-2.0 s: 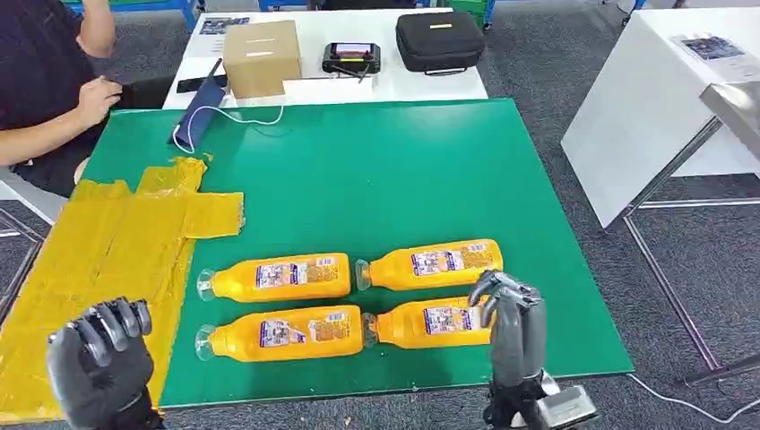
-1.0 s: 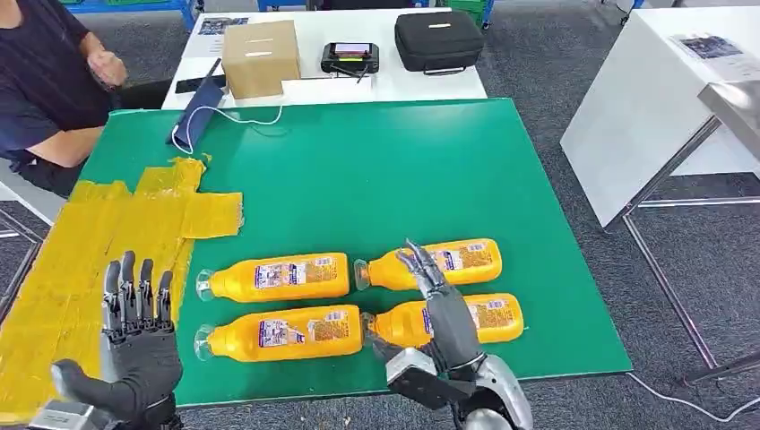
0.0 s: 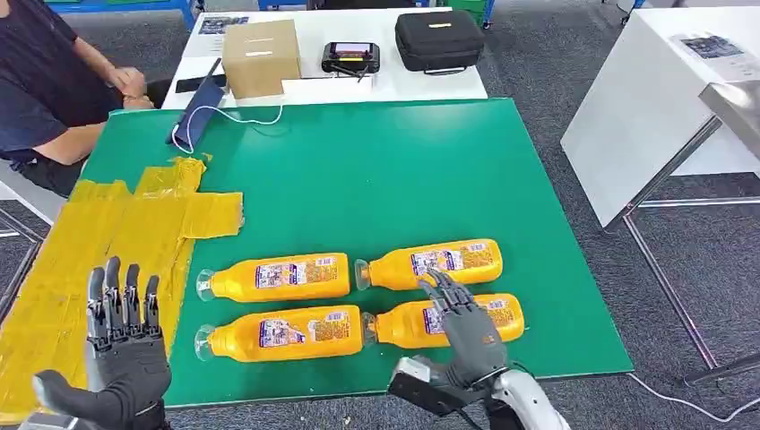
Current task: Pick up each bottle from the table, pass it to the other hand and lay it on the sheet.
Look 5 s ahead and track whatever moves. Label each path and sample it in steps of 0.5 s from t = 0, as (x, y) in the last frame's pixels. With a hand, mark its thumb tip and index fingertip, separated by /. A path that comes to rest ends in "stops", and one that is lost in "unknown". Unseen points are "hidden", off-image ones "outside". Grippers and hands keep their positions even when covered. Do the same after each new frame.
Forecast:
orange juice bottle: (444, 322) (444, 322) (444, 322) (444, 318) (444, 315) (445, 314) (446, 315) (448, 317) (463, 295) (465, 269) (403, 249)
left robot hand: (42, 379)/(97, 270) (9, 399)/(67, 277) (29, 423)/(26, 283) (24, 428)/(14, 281) (10, 427)/(11, 277) (4, 421)/(15, 271) (0, 415)/(16, 266) (0, 411)/(16, 264) (13, 419)/(10, 279) (34, 421)/(9, 291) (72, 394)/(44, 277)
right robot hand: (404, 360)/(419, 282) (438, 353)/(455, 286) (438, 349)/(456, 283) (436, 344)/(454, 279) (438, 340)/(452, 276) (454, 339)/(455, 284) (465, 340)/(458, 290) (468, 342)/(460, 293) (467, 330)/(482, 277) (457, 314)/(492, 256) (411, 293)/(435, 232)
human hand on the left: (140, 97)/(152, 105) (145, 95)/(157, 104) (151, 100)/(162, 103) (152, 103)/(162, 105) (152, 104)/(162, 106) (154, 101)/(163, 106) (156, 96)/(165, 104) (152, 84)/(163, 96) (148, 84)/(160, 96) (150, 91)/(162, 102) (152, 94)/(163, 102)
human hand on the right: (131, 71)/(142, 86) (113, 45)/(126, 59) (107, 35)/(121, 50) (102, 34)/(117, 50) (96, 34)/(112, 51) (90, 31)/(105, 49) (88, 28)/(103, 47) (94, 27)/(109, 46) (118, 47)/(132, 65) (138, 62)/(151, 79) (132, 54)/(145, 71)

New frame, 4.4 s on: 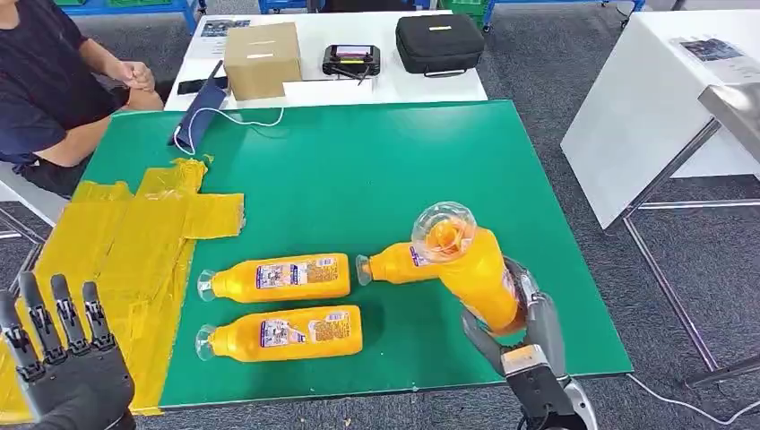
orange juice bottle: (477, 273) (415, 253) (353, 232) (291, 211) (261, 220) (232, 228) (199, 275) (187, 319) (186, 321) (182, 320) (179, 319)
left robot hand: (26, 426)/(2, 293) (65, 399)/(37, 280) (103, 372)/(72, 266) (141, 344)/(107, 253) (164, 331)/(118, 242) (188, 317)/(129, 232) (168, 315)/(112, 238) (161, 324)/(109, 249) (156, 326)/(117, 264) (157, 321)/(117, 276) (158, 316)/(118, 287)
right robot hand: (467, 318)/(503, 261) (420, 297)/(446, 237) (374, 276)/(389, 213) (328, 255)/(331, 189) (306, 255)/(303, 200) (285, 254)/(275, 210) (249, 299)/(243, 246) (238, 341)/(229, 281) (241, 346)/(230, 282) (245, 359)/(231, 284) (249, 372)/(231, 286)
human hand on the left: (150, 90)/(161, 102) (152, 93)/(163, 102) (154, 96)/(164, 102) (156, 99)/(165, 102) (147, 78)/(158, 87) (138, 58)/(151, 72) (139, 62)/(151, 75) (148, 82)/(161, 91) (150, 88)/(162, 96) stops
human hand on the right: (139, 64)/(152, 81) (133, 55)/(146, 72) (127, 47)/(141, 64) (121, 38)/(135, 56) (109, 31)/(124, 50) (97, 24)/(112, 44) (110, 31)/(123, 49) (90, 24)/(105, 44) (105, 32)/(118, 50) (108, 34)/(121, 52) (111, 36)/(124, 54)

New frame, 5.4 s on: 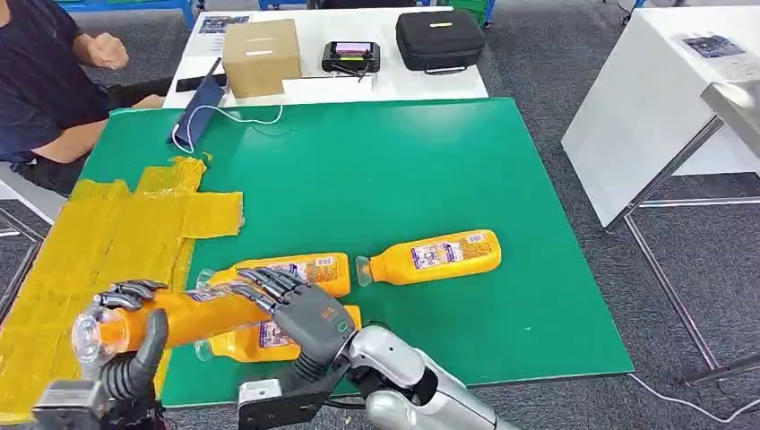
orange juice bottle: (176, 318) (121, 292) (133, 295) (139, 298) (137, 299) (160, 299) (184, 309) (185, 316) (186, 316) (161, 263) (99, 130)
orange juice bottle: (275, 278) (275, 278) (275, 278) (275, 278) (275, 278) (275, 278) (287, 263) (290, 258) stops
left robot hand: (159, 312)/(119, 297) (142, 277)/(101, 265) (163, 301)/(142, 264) (181, 318)/(170, 266) (194, 324)/(178, 271) (178, 339)/(178, 248) (222, 339)/(201, 270) (178, 340)/(166, 277) (72, 361)/(78, 287) (8, 372)/(17, 291) (14, 365)/(31, 275)
right robot hand: (252, 382)/(232, 287) (262, 377)/(255, 293) (261, 378)/(252, 300) (261, 383)/(252, 307) (264, 392)/(254, 315) (285, 387)/(280, 314) (289, 387)/(286, 316) (281, 386)/(284, 315) (267, 385)/(278, 315) (279, 373)/(295, 307) (295, 366)/(312, 301)
human hand on the left: (154, 95)/(164, 100) (145, 78)/(156, 89) (148, 95)/(159, 100) (146, 99)/(157, 104) (138, 86)/(150, 97) (138, 83)/(150, 95) (140, 78)/(151, 90) (113, 90)/(123, 101) (111, 187)/(108, 197) (130, 251)/(123, 262) (65, 140)/(96, 149)
human hand on the right: (113, 38)/(126, 56) (131, 52)/(144, 70) (121, 52)/(134, 69) (117, 57)/(130, 72) (122, 70)/(134, 84) (121, 69)/(133, 83) (120, 61)/(133, 77) (128, 67)/(140, 83) (140, 91)/(151, 102) (133, 90)/(145, 100) (116, 75)/(132, 89)

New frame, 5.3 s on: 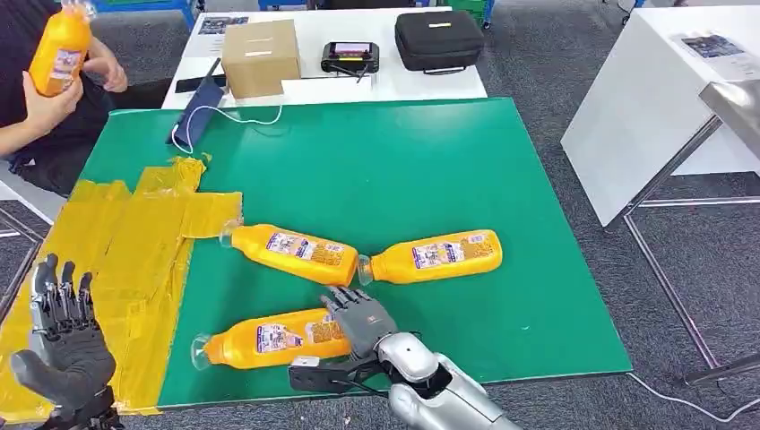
orange juice bottle: (62, 50) (74, 57) (125, 105) (145, 127) stops
orange juice bottle: (275, 339) (272, 340) (272, 340) (272, 340) (269, 337) (268, 331) (278, 317) (281, 293) (245, 284) (222, 290) (208, 293)
orange juice bottle: (291, 253) (291, 253) (291, 253) (291, 253) (279, 259) (271, 263) stops
left robot hand: (18, 360)/(39, 266) (5, 387)/(21, 289) (6, 384)/(21, 287) (7, 373)/(25, 276) (18, 355)/(37, 262) (31, 338)/(51, 251) (51, 330)/(55, 258) (109, 334)/(65, 276) (154, 350)/(93, 280) (157, 353)/(89, 287) (148, 353)/(80, 298)
right robot hand: (304, 362)/(322, 298) (311, 382)/(313, 304) (329, 375)/(313, 301) (316, 368)/(309, 299) (301, 361)/(301, 303) (298, 353)/(299, 302) (310, 346)/(315, 293) (330, 336)/(332, 274) (304, 328)/(300, 257) (288, 334)/(285, 260) (281, 341)/(282, 262)
human hand on the left: (26, 74)/(80, 81) (62, 83)/(97, 88) (118, 135)/(156, 132) (177, 181)/(194, 191) (207, 225)/(205, 246) (188, 210)/(179, 233) (86, 95)/(99, 105) outside outside outside outside

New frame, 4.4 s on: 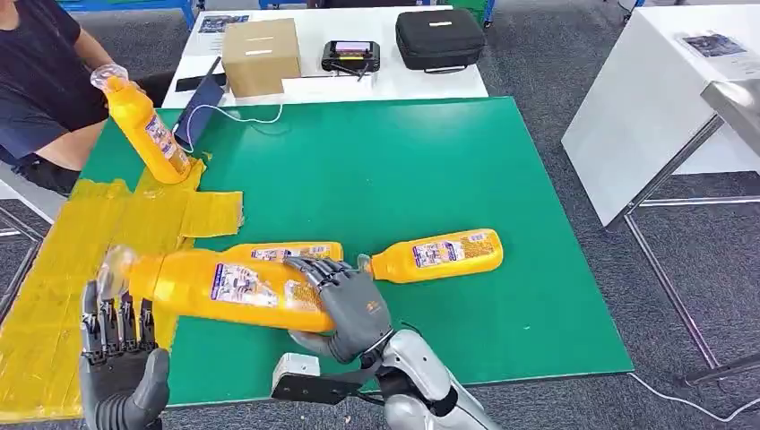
orange juice bottle: (226, 289) (208, 293) (209, 289) (186, 318) (165, 348) (165, 350) (147, 334) (129, 319) (126, 306) (188, 304) (190, 299)
left robot hand: (159, 353)/(91, 284) (147, 353)/(80, 299) (149, 356)/(82, 290) (154, 358)/(90, 285) (160, 361)/(103, 285) (163, 364)/(128, 295) (162, 349)/(138, 282) (162, 333)/(148, 269) (167, 324)/(163, 262) (196, 339)/(202, 285) (188, 305)/(177, 246)
right robot hand: (290, 333)/(285, 260) (283, 341)/(283, 261) (277, 341)/(279, 262) (262, 364)/(257, 287) (250, 388)/(237, 312) (267, 385)/(255, 308) (325, 358)/(317, 282) (383, 330)/(379, 256) (428, 304)/(427, 232) (419, 289)/(419, 214) (428, 281)/(439, 221)

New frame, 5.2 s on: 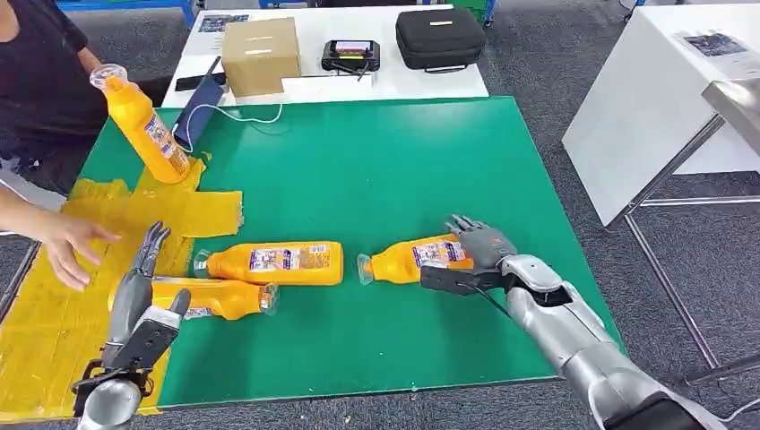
orange juice bottle: (191, 297) (103, 279) (65, 235) (65, 109) (88, 120) (102, 126) stops
orange juice bottle: (431, 258) (425, 260) (386, 257) (374, 192) (305, 217) (235, 260) (204, 303) (179, 323) (150, 317) (122, 311) (105, 308)
orange juice bottle: (271, 263) (271, 263) (243, 266) (218, 257) stops
left robot hand: (185, 292)/(167, 230) (179, 284)/(166, 216) (93, 303)/(114, 248) (87, 311)/(114, 244) (158, 324)/(137, 244) (208, 341)/(145, 261) (202, 352)/(148, 255) (194, 359)/(157, 258) (181, 350)/(158, 265) (167, 341)/(160, 272) (159, 336)/(160, 277)
right robot hand: (432, 278)/(447, 225) (430, 280)/(436, 238) (386, 278)/(398, 235) (388, 241)/(399, 185) (333, 266)/(337, 204) (285, 304)/(271, 234) (261, 335)/(240, 269) (258, 347)/(236, 285) (284, 334)/(268, 268) (311, 320)/(299, 250) (327, 312)/(318, 240)
human hand on the left: (120, 238)/(100, 263) (81, 228)/(56, 268) (39, 190)/(38, 235) (62, 134)/(103, 156) (72, 113)/(98, 127) outside outside outside outside outside outside

